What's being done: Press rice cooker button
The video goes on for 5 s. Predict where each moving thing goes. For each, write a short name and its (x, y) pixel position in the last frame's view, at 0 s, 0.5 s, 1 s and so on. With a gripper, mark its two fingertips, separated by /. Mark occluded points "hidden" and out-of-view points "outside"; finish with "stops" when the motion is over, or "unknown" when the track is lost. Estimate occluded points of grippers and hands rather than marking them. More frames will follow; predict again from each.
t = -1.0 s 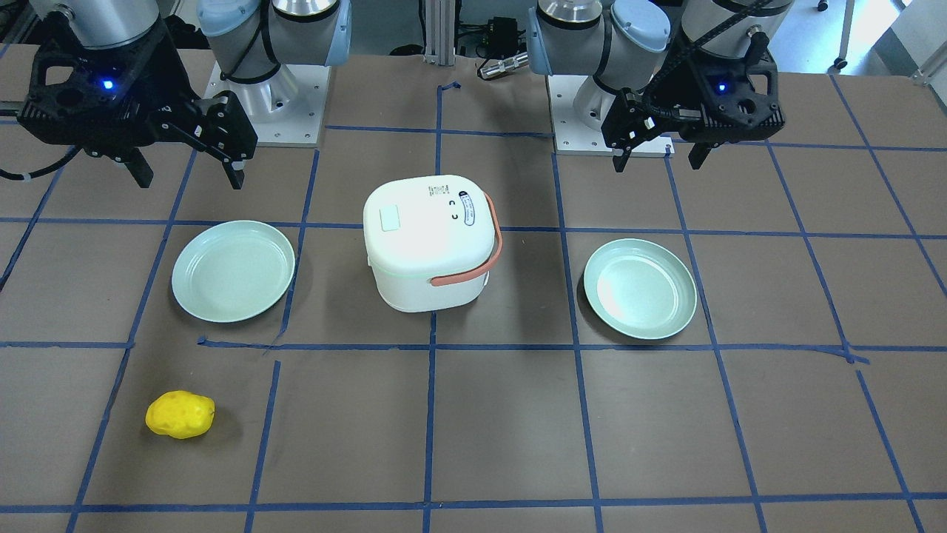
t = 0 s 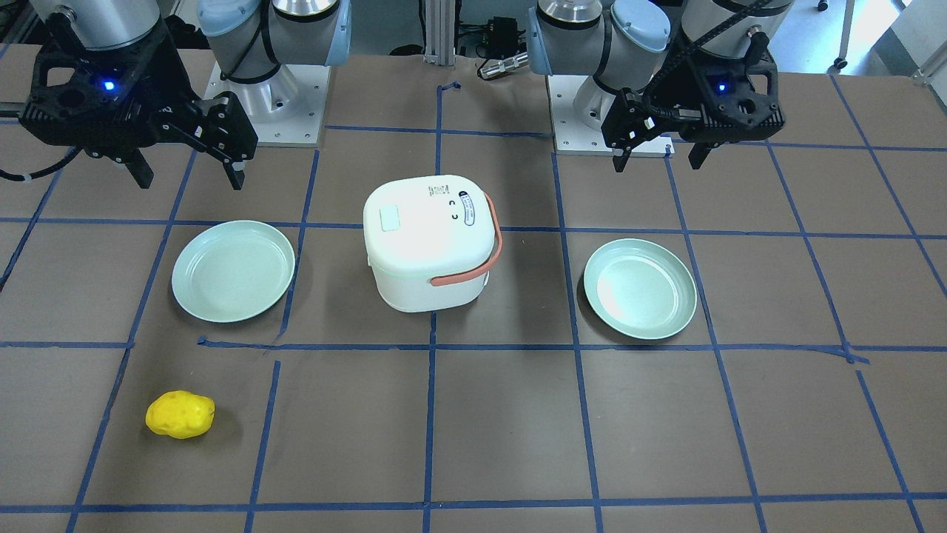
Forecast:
white rice cooker lid: (429, 219) (429, 219) (429, 219) (429, 219) (429, 219) (429, 219) (429, 219) (429, 219) (433, 213) (439, 203) (447, 193)
robot's right gripper: (236, 185)/(152, 182) (239, 185)/(155, 183) (270, 189)/(191, 189) (343, 199)/(295, 202) (351, 203)/(351, 203) (367, 218)/(367, 218) (375, 218)/(375, 218) (381, 218)/(381, 218) (386, 219)/(385, 219) (392, 219)/(371, 220) (364, 210)/(297, 213)

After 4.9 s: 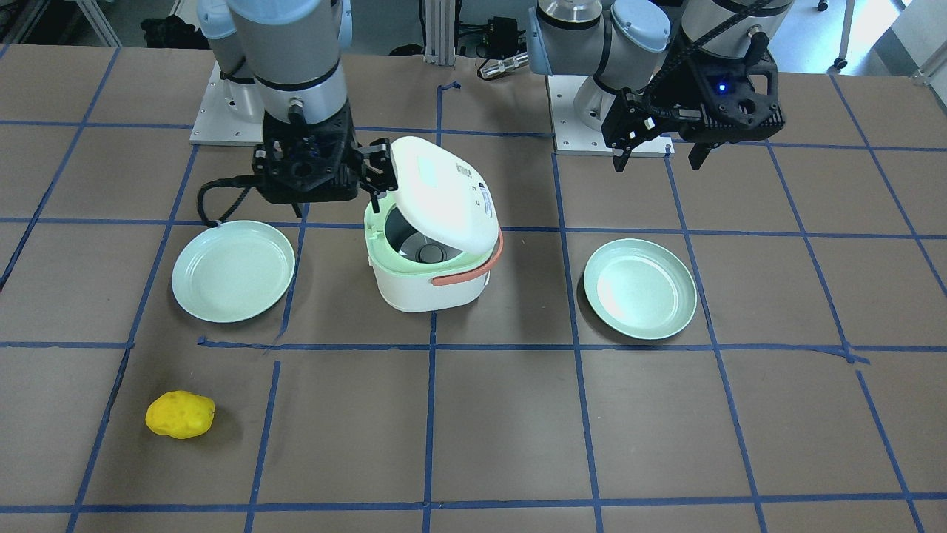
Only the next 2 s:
white rice cooker lid: (444, 194) (467, 184) (488, 175) stops
robot's right gripper: (372, 211)/(310, 214) (295, 199)/(215, 202) (254, 195)/(169, 199) (246, 204)/(160, 205) (243, 208)/(157, 205)

